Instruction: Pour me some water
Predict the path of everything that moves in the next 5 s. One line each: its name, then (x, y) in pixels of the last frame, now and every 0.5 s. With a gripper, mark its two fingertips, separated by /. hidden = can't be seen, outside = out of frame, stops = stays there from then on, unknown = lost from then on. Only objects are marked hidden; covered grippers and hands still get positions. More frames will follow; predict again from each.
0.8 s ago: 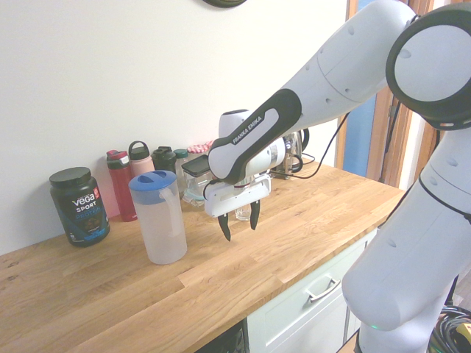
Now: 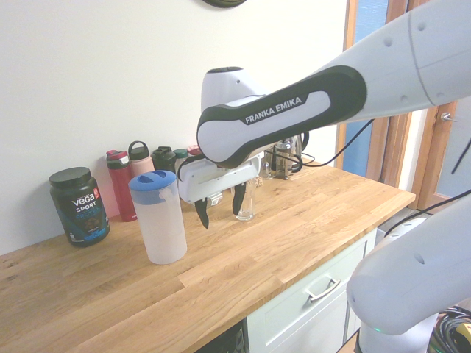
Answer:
translucent pitcher with blue lid: (159, 218) (159, 218) (159, 218) (159, 218) (157, 219) (165, 218) (196, 213) (251, 204) (294, 185) (298, 170) (289, 166)
robot gripper: (207, 228)/(235, 215) (171, 224)/(202, 209) (158, 220)/(187, 208) (160, 218)/(181, 209) (164, 218)/(176, 212) (176, 215)/(182, 212) (209, 205)/(215, 202) (267, 193)/(272, 190) (312, 173)/(316, 170) (315, 156)/(318, 154) (304, 152)/(307, 150)

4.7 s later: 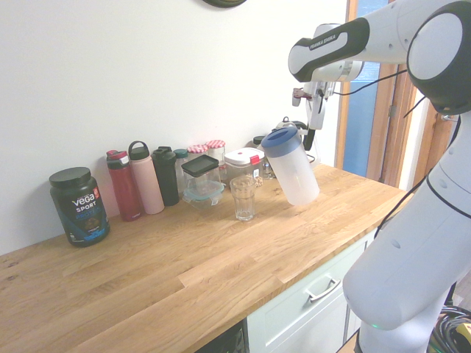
translucent pitcher with blue lid: (291, 166) (287, 166) (283, 166) (283, 163) (283, 160) (289, 153) (288, 156) (272, 163) (256, 171) (206, 191) (169, 213)
robot gripper: (306, 151)/(309, 149) (301, 152)/(304, 151) (297, 154)/(300, 152) (297, 151)/(300, 150) (296, 149)/(299, 147) (304, 146)/(307, 144) (303, 147)/(307, 145) (288, 156)/(293, 154) (274, 166)/(279, 163) (223, 190)/(230, 186) (180, 214)/(186, 210)

